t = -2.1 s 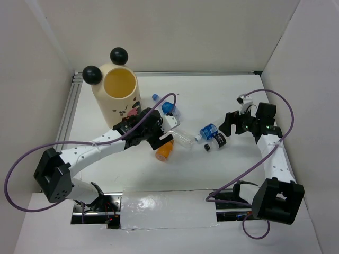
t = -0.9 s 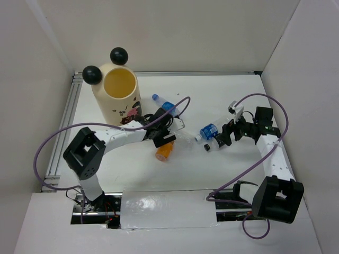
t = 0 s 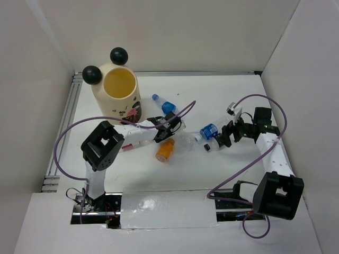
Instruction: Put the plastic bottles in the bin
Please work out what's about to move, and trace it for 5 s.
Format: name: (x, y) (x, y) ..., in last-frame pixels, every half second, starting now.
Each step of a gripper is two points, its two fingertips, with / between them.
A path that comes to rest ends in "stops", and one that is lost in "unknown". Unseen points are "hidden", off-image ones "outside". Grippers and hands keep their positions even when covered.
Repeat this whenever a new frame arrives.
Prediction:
clear bottle with red label and cap: (139, 143) hidden hidden (111, 96) stops
orange bottle: (165, 150) (165, 150) (165, 150) (165, 150) (164, 150) (157, 135) (143, 104) (126, 76) (116, 79) hidden hidden
clear unlabelled bottle: (176, 134) (176, 134) (176, 134) (176, 134) (175, 134) (173, 135) (169, 135) (161, 137) (160, 137) (164, 138) (167, 139)
robot's left gripper: (154, 130)/(157, 136) (173, 79)/(180, 86) (141, 58)/(150, 63) (144, 56)/(164, 70) (124, 136)/(142, 143) (106, 151)/(124, 149) (113, 156)/(131, 152) (120, 158)/(136, 155) (131, 151)/(147, 150) (150, 134)/(166, 137) (163, 132)/(177, 138)
robot's right gripper: (217, 139)/(226, 128) (220, 136)/(220, 136) (219, 137)/(220, 135) (209, 155)/(209, 136) (174, 161)/(164, 146) (162, 152)/(155, 145) (144, 111)/(141, 95) (118, 80)/(115, 64) (118, 93)/(114, 73) (155, 73)/(157, 51) (200, 90)/(208, 77)

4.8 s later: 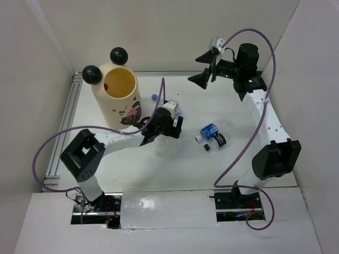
clear unlabelled bottle: (167, 140) (166, 135) (167, 110) (137, 76) (124, 71) hidden (126, 90) (126, 90) (126, 90) hidden hidden
blue-label bottle with blue cap: (168, 107) (168, 106) (168, 107) (168, 107) (168, 107) (168, 107) (168, 107) (166, 104) (156, 82) (138, 85) (124, 87)
robot's left gripper: (165, 124)/(180, 130) (168, 135)/(174, 138) (170, 102)/(179, 109) (131, 65)/(142, 71) (118, 65)/(131, 70) (130, 66)/(150, 77) (124, 122)/(143, 130) (119, 139)/(137, 143) (118, 142)/(135, 145) stops
robot's right gripper: (188, 77)/(195, 60) (216, 97)/(225, 85) (220, 112)/(222, 109) (218, 125)/(221, 120) (216, 131)/(222, 118) (202, 123)/(207, 114) (173, 107)/(184, 103) (168, 114)/(171, 113) (164, 85)/(166, 80) (150, 84)/(151, 77) (138, 88)/(136, 81)

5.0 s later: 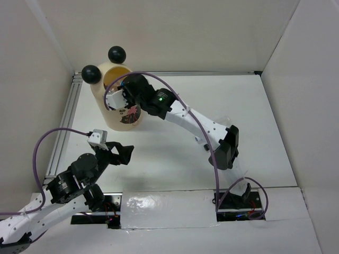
blue-label bottle with white cap: (213, 129) (213, 129) (213, 129) (213, 129) (212, 130) (209, 130) (192, 136) (182, 149) (184, 149) (182, 146) (155, 76)
robot's left gripper: (116, 142)/(133, 145) (120, 142)/(137, 147) (137, 137)/(152, 146) (194, 119)/(204, 131) (218, 116)/(228, 127) (211, 122)/(218, 129) (193, 129)/(199, 137) (180, 143)/(188, 155) (190, 138)/(197, 150) (190, 138)/(195, 147) (155, 47)/(166, 55)
robot's right gripper: (137, 89)/(135, 80) (133, 93)/(127, 74) (163, 63)/(170, 46) (241, 106)/(258, 101) (266, 125)/(282, 124) (262, 129)/(277, 126) (244, 131)/(256, 125) (242, 132)/(254, 125) (241, 132)/(253, 125) (231, 133)/(237, 126) (213, 133)/(214, 133)

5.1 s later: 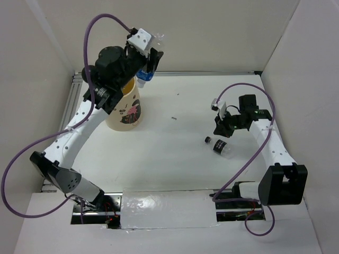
blue-label bottle with white cap: (150, 61) (139, 74) (135, 71) hidden hidden hidden hidden hidden hidden hidden hidden
small black-label bottle: (219, 147) (219, 147) (219, 147) (219, 147) (219, 147) (219, 147) (218, 135) (215, 110) (151, 80) hidden hidden
robot's left gripper: (150, 43)/(162, 52) (137, 58)/(148, 65) (130, 52)/(142, 59) (118, 60)/(134, 70) (125, 49)/(145, 63) (146, 114)/(162, 128) (133, 128)/(150, 138) (129, 140)/(145, 148) (126, 145)/(143, 152) (123, 144)/(140, 151) (122, 144)/(139, 151)
robot's right gripper: (214, 133)/(214, 132) (217, 132)/(217, 132) (218, 132)/(218, 131) (219, 132)/(222, 128) (218, 136)/(224, 126) (220, 150)/(227, 138) (219, 155)/(227, 145) (220, 127)/(224, 118) (160, 82)/(162, 69) (137, 89)/(135, 77) (132, 87)/(128, 77)

